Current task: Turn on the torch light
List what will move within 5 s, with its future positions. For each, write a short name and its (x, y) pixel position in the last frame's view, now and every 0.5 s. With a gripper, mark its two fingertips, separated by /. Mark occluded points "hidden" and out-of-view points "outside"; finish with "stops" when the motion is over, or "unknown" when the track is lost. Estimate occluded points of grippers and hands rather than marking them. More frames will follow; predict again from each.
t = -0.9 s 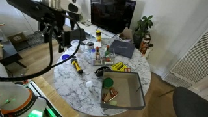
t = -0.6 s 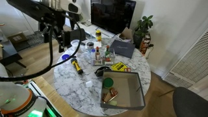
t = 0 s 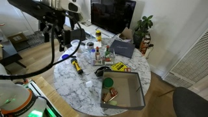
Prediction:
gripper: (62, 51)/(48, 43) (62, 41)/(47, 38) (60, 41)/(47, 38) (65, 47)/(53, 47) (65, 47)/(53, 47) (68, 48)/(59, 49) (70, 51)/(68, 52) (73, 56)/(72, 56) (75, 57)/(75, 57) (75, 59)/(75, 59) (75, 60)/(75, 60)

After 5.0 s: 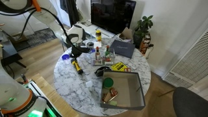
gripper: (75, 60)/(75, 60) (76, 61)/(76, 61) (77, 62)/(77, 62) (77, 62)/(77, 62) (77, 62)/(76, 62) (77, 62)/(77, 62) (76, 62)/(76, 62) (77, 62)/(77, 62) (76, 62)/(76, 62) (76, 61)/(75, 61) (77, 55)/(71, 54)

